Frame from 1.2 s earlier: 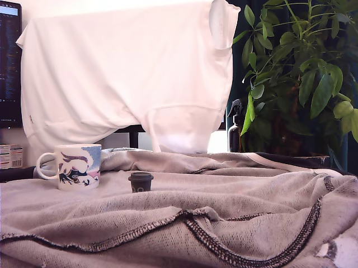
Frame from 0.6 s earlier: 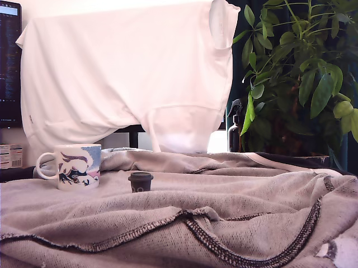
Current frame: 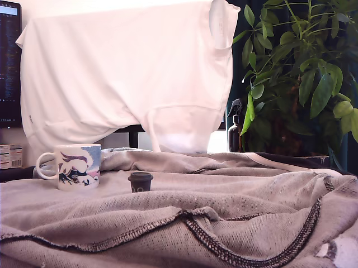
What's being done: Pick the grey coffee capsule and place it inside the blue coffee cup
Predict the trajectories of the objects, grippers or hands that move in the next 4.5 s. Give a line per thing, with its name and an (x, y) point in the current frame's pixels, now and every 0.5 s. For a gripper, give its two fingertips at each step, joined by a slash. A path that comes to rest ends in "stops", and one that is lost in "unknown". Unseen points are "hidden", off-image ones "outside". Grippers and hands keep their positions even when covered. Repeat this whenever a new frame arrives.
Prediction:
grey coffee capsule: (141, 183) (141, 183) (141, 183) (141, 183) (141, 183) (143, 182) (112, 151) (81, 121) hidden hidden
gripper: outside (38, 115)/(48, 109) (94, 145)/(118, 143) (133, 167)/(159, 167) (145, 186)/(166, 186) (153, 189)/(164, 188) (143, 132)/(154, 129) (79, 105)/(90, 102) (76, 113)/(88, 110) (72, 123)/(92, 119)

